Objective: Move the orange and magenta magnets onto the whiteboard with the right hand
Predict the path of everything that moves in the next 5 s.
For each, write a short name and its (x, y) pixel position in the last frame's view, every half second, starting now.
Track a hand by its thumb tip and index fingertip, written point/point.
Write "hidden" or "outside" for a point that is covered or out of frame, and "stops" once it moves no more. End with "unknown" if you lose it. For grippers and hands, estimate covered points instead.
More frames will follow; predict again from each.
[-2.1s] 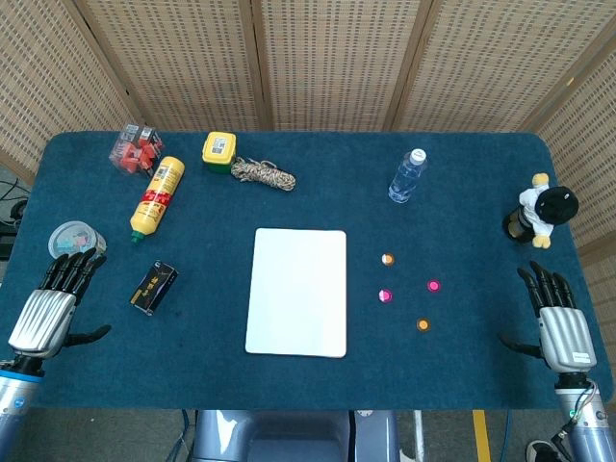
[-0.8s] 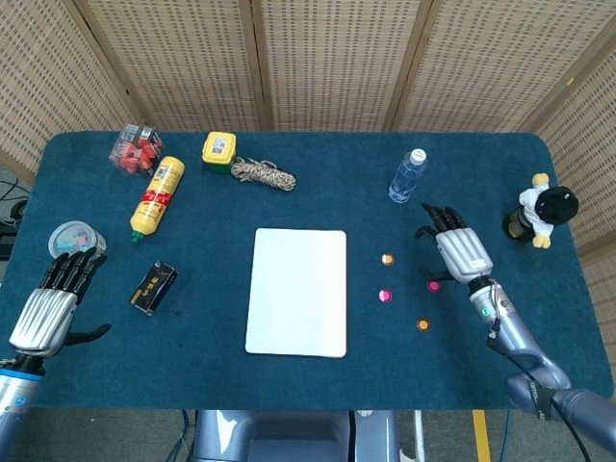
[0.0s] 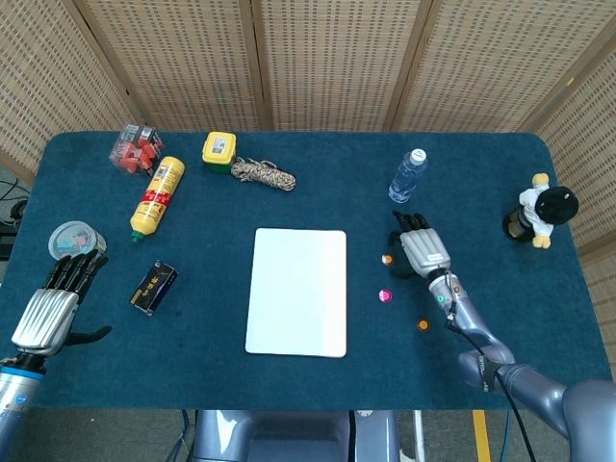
orange magnet: (388, 259) (388, 259) (388, 259) (387, 261) (378, 257) (339, 254) (311, 264) (299, 275) stops
right robot hand: (392, 269)/(390, 244) (387, 266)/(385, 245) (385, 267)/(384, 252) (385, 267)/(384, 254) (376, 264)/(375, 250) (336, 261)/(335, 247) (312, 274)/(304, 242) (322, 290)/(304, 238) (389, 297)/(374, 261) (429, 295)/(423, 274) (432, 294)/(430, 278)

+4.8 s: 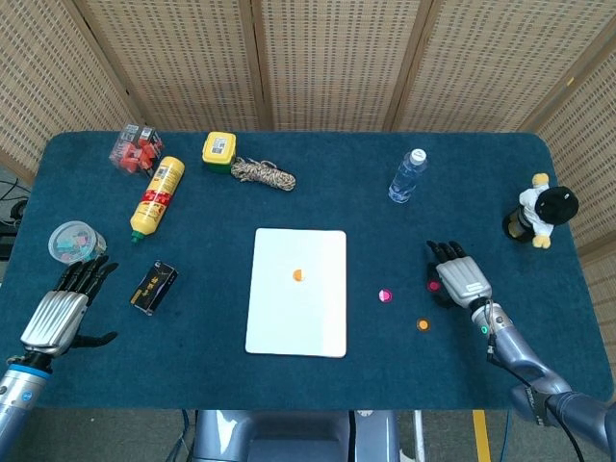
magenta magnet: (434, 286) (434, 286) (428, 288) (369, 271) (334, 273) stops
magenta magnet: (385, 295) (385, 295) (385, 295) (385, 295) hidden hidden hidden (385, 295) (385, 295) (381, 296) (362, 292)
right robot hand: (432, 294)/(429, 277) (432, 294)/(430, 279) (427, 295)/(424, 280) (371, 278)/(365, 264) (334, 281)/(331, 266) (336, 288)/(318, 233) (366, 297)/(356, 263) (385, 303)/(380, 283) (387, 303)/(383, 287) (383, 303)/(379, 289) (363, 300)/(361, 284)

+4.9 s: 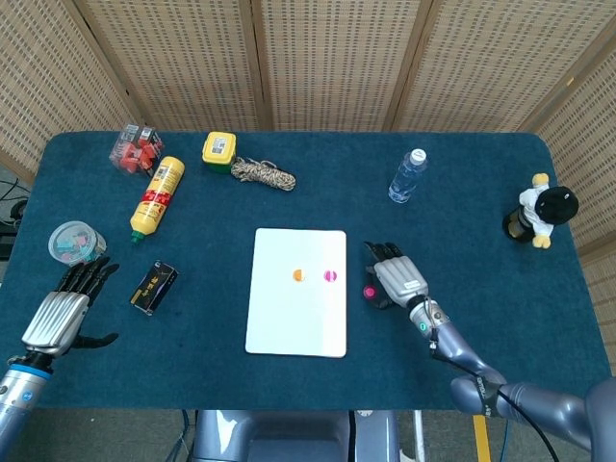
magenta magnet: (370, 292) (333, 294) (326, 297) stops
orange magnet: hidden (423, 325) (423, 325) (423, 325) (423, 325) (423, 325) (423, 325) (423, 325) (423, 326) (420, 324) (367, 301)
right robot hand: (371, 299)/(368, 284) (335, 302)/(333, 286) (330, 314)/(317, 272) (370, 319)/(360, 285) (403, 326)/(396, 297) (423, 334)/(416, 308) (422, 334)/(417, 311) (423, 335)/(418, 314) (423, 334)/(421, 319) (420, 332)/(418, 317) (367, 309)/(363, 293)

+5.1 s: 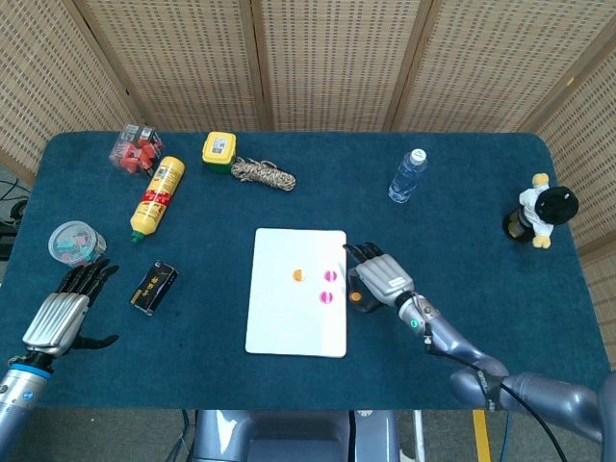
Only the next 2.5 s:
orange magnet: (356, 296) (314, 294) (305, 294) (300, 295) stops
right robot hand: (356, 304)/(352, 289) (315, 302)/(313, 286) (305, 302)/(304, 287) (300, 302)/(299, 287) (299, 301)/(295, 283) (331, 275)/(320, 232)

